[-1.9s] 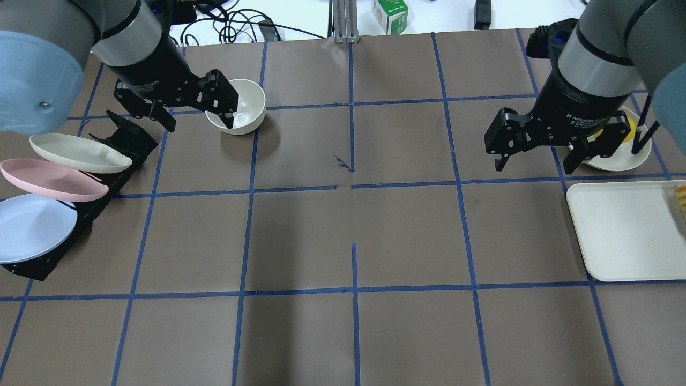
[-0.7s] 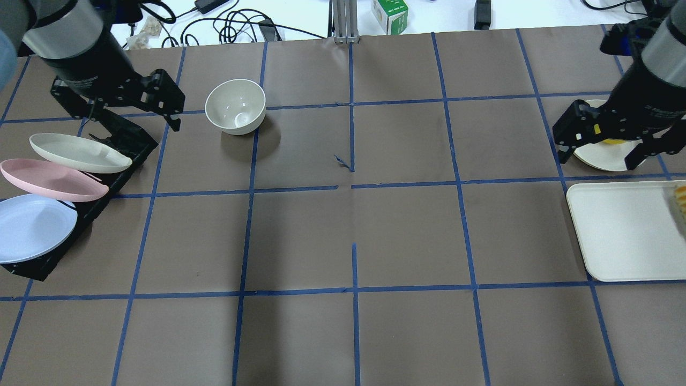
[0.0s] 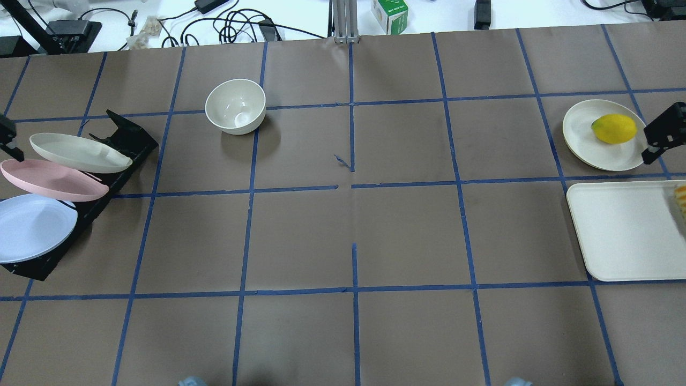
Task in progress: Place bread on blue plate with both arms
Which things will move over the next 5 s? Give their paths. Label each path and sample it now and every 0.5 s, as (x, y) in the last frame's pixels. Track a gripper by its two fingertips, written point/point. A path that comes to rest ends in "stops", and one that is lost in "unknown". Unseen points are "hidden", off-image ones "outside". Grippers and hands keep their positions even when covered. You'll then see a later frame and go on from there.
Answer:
blue plate: (27, 228) (27, 228) (27, 228) (27, 228) (27, 228) (27, 228) (27, 229) (30, 229) (29, 228) (20, 226) (7, 234)
ridged golden bread: (684, 204) (684, 204) (684, 204) (684, 204) (684, 203) (685, 202) hidden (680, 165) (655, 155) (633, 151) (616, 150)
robot's left gripper: outside/(6, 167) outside outside outside outside outside outside outside outside outside outside
robot's right gripper: (652, 160)/outside outside outside (685, 205)/outside (684, 225)/outside outside outside outside (656, 165)/(662, 164) (632, 161)/(638, 160) (617, 160)/(623, 159)

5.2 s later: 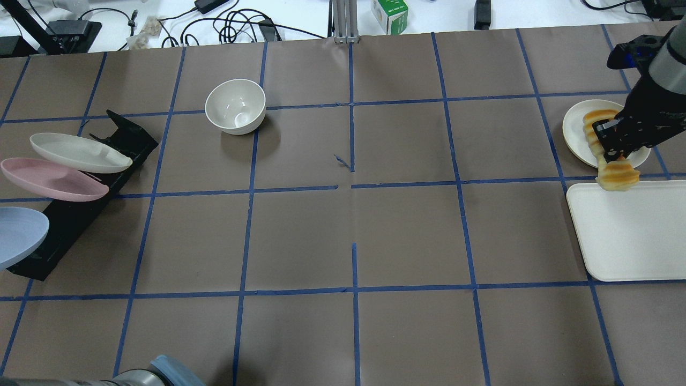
blue plate: (1, 238) (83, 194) (258, 170) (354, 188) (364, 198) stops
ridged golden bread: (609, 149) (582, 147) (551, 145) (515, 146) (474, 150) (427, 156) (382, 168) (364, 183) (359, 196) (360, 200) (361, 203)
robot's left gripper: outside (31, 202)/(31, 202) (224, 172)/(224, 172) (314, 203)/(314, 203) (322, 203)/(322, 203) (275, 187)/(306, 178) (211, 182)/(255, 176) (172, 151)/(224, 147) (160, 131)/(216, 132) (144, 137)/(202, 140) (143, 136)/(202, 139)
robot's right gripper: (608, 160)/(614, 159) (577, 159)/(583, 158) (547, 156)/(553, 155) (515, 158)/(521, 158) (473, 160)/(478, 159) (426, 165)/(431, 164) (381, 178)/(386, 177) (362, 192)/(367, 192) (356, 205)/(361, 205) (350, 207)/(365, 207) (339, 194)/(379, 193)

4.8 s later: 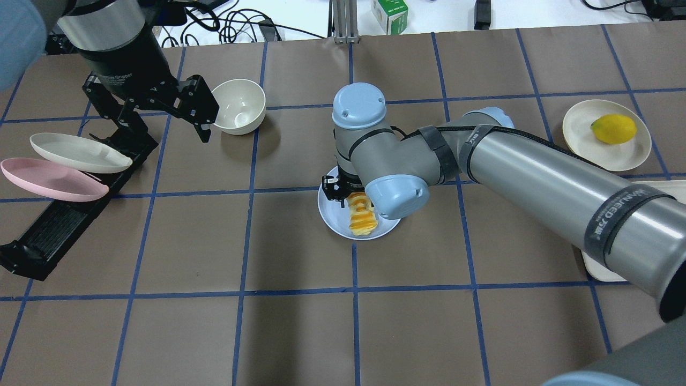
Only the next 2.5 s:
robot's left gripper: (144, 137)/(202, 140) (150, 124)/(207, 126) (158, 118)/(213, 120) stops
robot's right gripper: (340, 202)/(374, 201) (363, 177)/(406, 177) (429, 151)/(479, 156) (485, 151)/(541, 160) (494, 145)/(553, 155) (483, 149)/(542, 157)

